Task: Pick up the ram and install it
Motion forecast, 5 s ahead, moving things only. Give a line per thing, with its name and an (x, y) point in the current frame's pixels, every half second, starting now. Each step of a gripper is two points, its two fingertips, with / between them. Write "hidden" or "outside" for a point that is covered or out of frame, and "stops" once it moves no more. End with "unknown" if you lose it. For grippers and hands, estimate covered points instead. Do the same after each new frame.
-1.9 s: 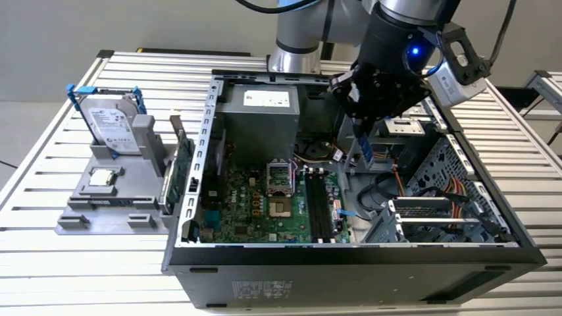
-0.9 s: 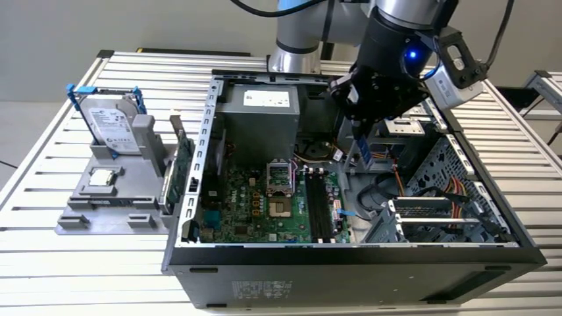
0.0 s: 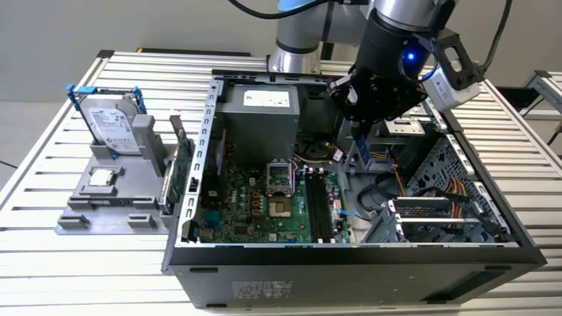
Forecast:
blue RAM stick: (361, 141) (361, 142) (360, 143) (360, 144) (359, 145) (358, 146) (358, 148) (357, 149) stops

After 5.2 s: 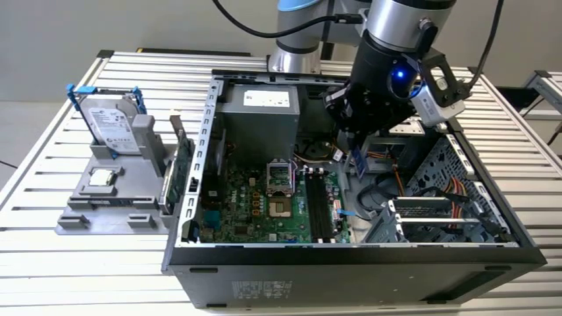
blue RAM stick: (357, 154) (356, 154) (355, 155) (355, 156) (354, 158) (354, 160) (353, 161) (352, 163) (351, 164) stops
gripper: (354, 146)/(354, 146) (354, 147)/(354, 147) (353, 148)/(353, 148) (353, 149)/(353, 149) (352, 151)/(352, 151) (352, 152)/(352, 152) (351, 154)/(351, 154) (350, 155)/(350, 155) (350, 157)/(350, 157) stops

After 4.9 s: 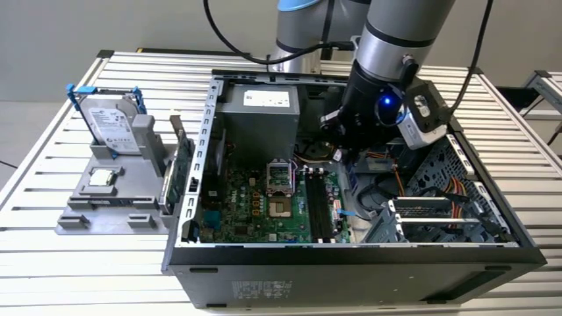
blue RAM stick: (350, 167) (348, 169) (347, 170) (346, 172) (345, 173) (344, 175) (343, 176) (342, 178) (342, 180) stops
gripper: (348, 161)/(348, 161) (347, 163)/(347, 163) (347, 164)/(347, 164) (346, 166)/(346, 166) (345, 168)/(345, 168) (344, 169)/(344, 169) (343, 171)/(343, 171) (342, 173)/(342, 173) (342, 175)/(342, 175) (342, 178)/(342, 178) (342, 180)/(342, 180)

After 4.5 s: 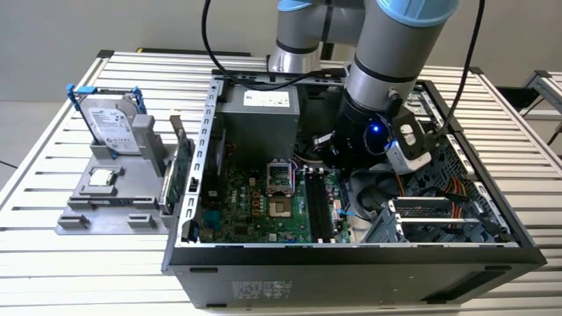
blue RAM stick: (342, 183) (342, 185) (341, 187) (341, 189) (340, 191) (339, 192) (338, 193) (337, 194) stops
gripper: (342, 178)/(342, 178) (342, 180)/(342, 180) (341, 183)/(341, 183) (340, 187)/(340, 187) (339, 190)/(339, 190) (338, 192)/(338, 192) (337, 193)/(337, 193) (336, 194)/(336, 194) stops

